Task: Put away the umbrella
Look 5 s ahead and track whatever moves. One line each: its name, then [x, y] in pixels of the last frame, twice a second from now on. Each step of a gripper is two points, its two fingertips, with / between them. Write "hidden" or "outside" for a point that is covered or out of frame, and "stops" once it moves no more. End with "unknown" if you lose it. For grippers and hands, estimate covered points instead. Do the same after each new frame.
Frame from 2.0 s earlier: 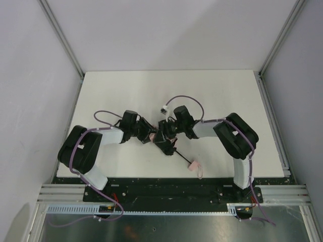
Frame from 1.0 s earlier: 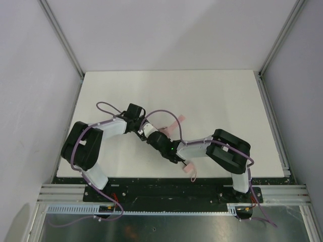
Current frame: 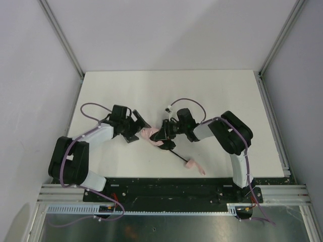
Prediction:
robot's left gripper: [139, 138]/[150, 127] [150, 142]/[157, 134] [153, 139]/[156, 136] [153, 139]/[156, 136] [152, 139]/[155, 136] [141, 138]/[152, 128] [138, 139]/[149, 128] [144, 142]/[152, 133] [149, 138]/[152, 134] [149, 139]/[152, 134] [146, 139]/[152, 132]
robot's right gripper: [155, 140]/[157, 140] [155, 142]/[157, 142] [153, 142]/[160, 141] [153, 149]/[163, 139] [159, 142]/[160, 140] [155, 137]/[157, 135] [153, 140]/[154, 138] [155, 142]/[156, 141] [156, 143]/[157, 142] [152, 149]/[162, 139] [155, 143]/[159, 139]

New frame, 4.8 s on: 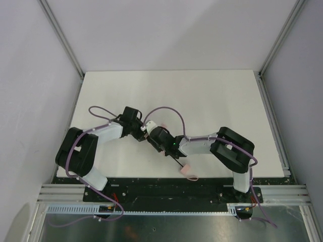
pink folding umbrella: [163, 146] [163, 145] [164, 149] [165, 147] [167, 134] [169, 124] [171, 116] [170, 115] [171, 114] [171, 132] [170, 135]
robot's left gripper: [148, 138]/[152, 134] [144, 141]/[153, 131] [149, 138]/[152, 135] [153, 132]/[156, 129] [156, 116]/[158, 114] [158, 103]/[158, 102] [158, 96]/[158, 96] [159, 94]/[158, 94] [159, 95]/[158, 94] [162, 115]/[163, 113] [161, 117]/[163, 116]
robot's right gripper: [156, 143]/[160, 140] [154, 143]/[157, 139] [153, 147]/[156, 144] [155, 144]/[165, 138] [179, 114]/[190, 119] [175, 119]/[179, 131] [158, 121]/[158, 134] [154, 125]/[153, 130] [164, 118]/[164, 118] [179, 111]/[179, 111] [169, 119]/[169, 119]

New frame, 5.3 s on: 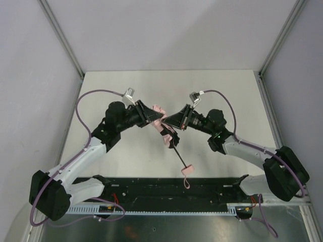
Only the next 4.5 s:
pink folding umbrella: [169, 134] [164, 143] [162, 149] [166, 139] [162, 119] [170, 111] [173, 126] [175, 121] [163, 102] [161, 96]
robot's left gripper: [159, 116]/[162, 115] [155, 125]/[159, 123] [155, 130]/[159, 128] [158, 119]/[162, 116] [155, 102]/[159, 102] [169, 97]/[174, 100] [174, 118]/[179, 121] [176, 110]/[179, 110] [160, 94]/[163, 92] [143, 89]/[152, 81]
robot's right gripper: [162, 120]/[162, 120] [157, 132]/[157, 132] [156, 138]/[156, 138] [146, 151]/[147, 149] [170, 141]/[177, 127] [187, 127]/[201, 121] [192, 130]/[205, 125] [192, 135]/[206, 130] [192, 138]/[205, 134] [193, 137]/[206, 134]

